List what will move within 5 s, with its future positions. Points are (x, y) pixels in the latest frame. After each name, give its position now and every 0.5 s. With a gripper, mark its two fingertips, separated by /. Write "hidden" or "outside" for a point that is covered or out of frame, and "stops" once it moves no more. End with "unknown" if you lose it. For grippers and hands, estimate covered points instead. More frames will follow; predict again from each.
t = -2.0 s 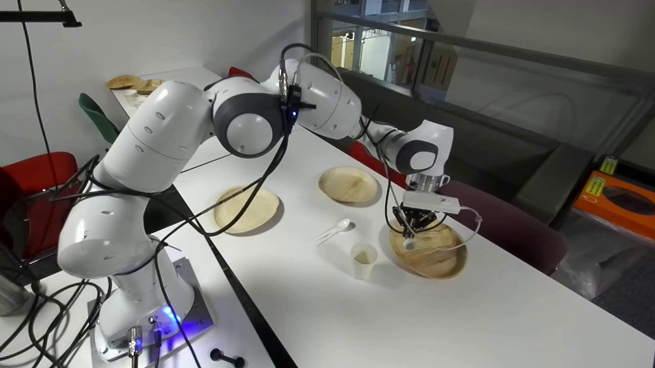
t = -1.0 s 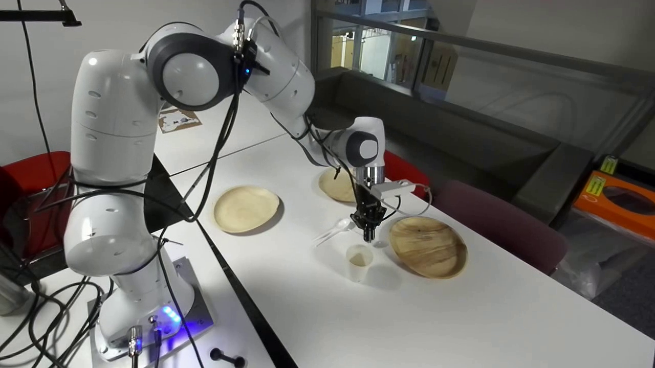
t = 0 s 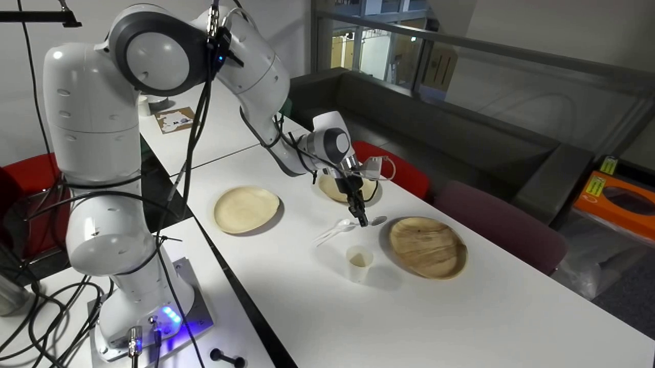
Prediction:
white plastic spoon: (366, 223) (351, 224) (339, 227) (332, 226) (329, 227) stops
gripper: (365, 224)/(365, 226) (351, 225)/(351, 226) (341, 229)/(342, 230) (335, 228)/(336, 228) (331, 228)/(332, 229) (332, 229)/(333, 229) (331, 226)/(338, 231) (332, 220)/(341, 231) (336, 228)/(338, 239) stops

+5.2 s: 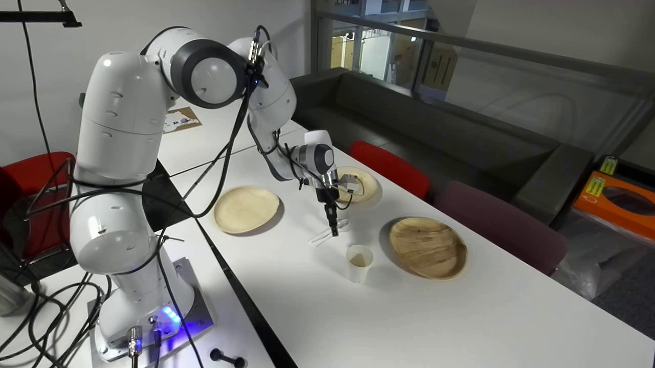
gripper: (335, 225)/(336, 235) (330, 228)/(332, 237) (328, 227)/(332, 235) (330, 227)/(337, 234) (332, 231)/(340, 239) (335, 233)/(340, 239) (336, 233)/(342, 239) (339, 232)/(348, 239) (333, 224)/(342, 233) (332, 203)/(330, 215) (352, 202)/(342, 214)

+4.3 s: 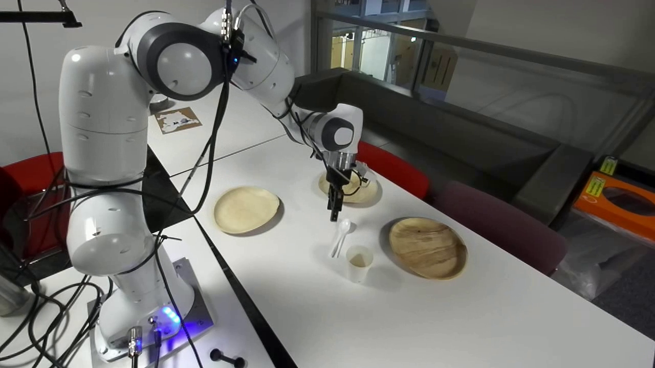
gripper: (331, 210)/(334, 221) (341, 202)/(334, 214) (366, 203)/(351, 213) (366, 204)/(351, 214) (377, 209)/(357, 216) (384, 208)/(359, 210) (413, 207)/(385, 207) (430, 223)/(399, 223) (386, 231)/(358, 228) (376, 226)/(348, 223) (374, 228)/(347, 224)

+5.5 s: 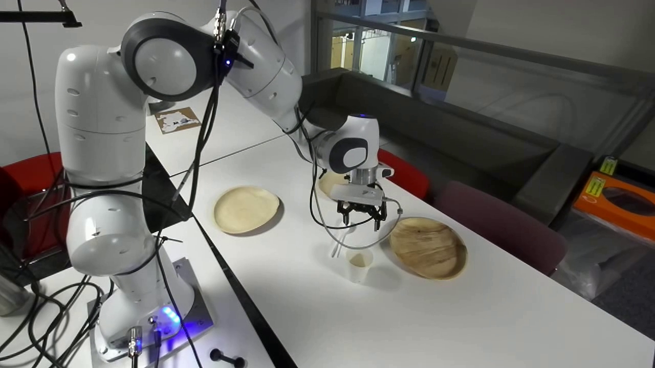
gripper: (376, 230)/(349, 225) (366, 233)/(340, 230) (359, 233)/(333, 230) (360, 233)/(335, 230) (364, 230)/(339, 228) (352, 237)/(328, 232) (352, 238)/(328, 233) (351, 240)/(330, 235) stops

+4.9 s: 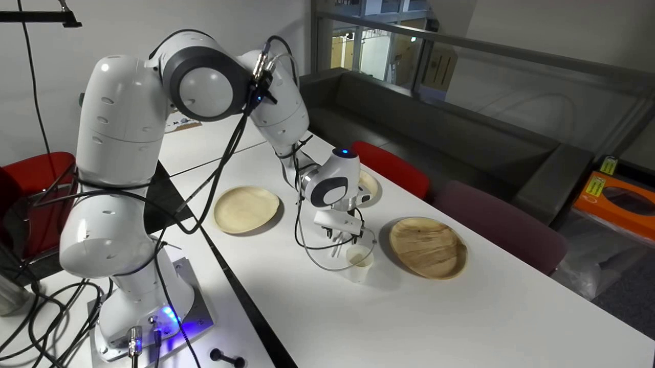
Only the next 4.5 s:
gripper: (353, 243)/(332, 238) (352, 244)/(335, 240) (351, 242)/(339, 239) (347, 241)/(344, 241) (349, 242)/(342, 240) (354, 243)/(336, 239) (358, 242)/(334, 236) (366, 212)/(341, 209) (360, 186)/(333, 179) (350, 196)/(328, 181)

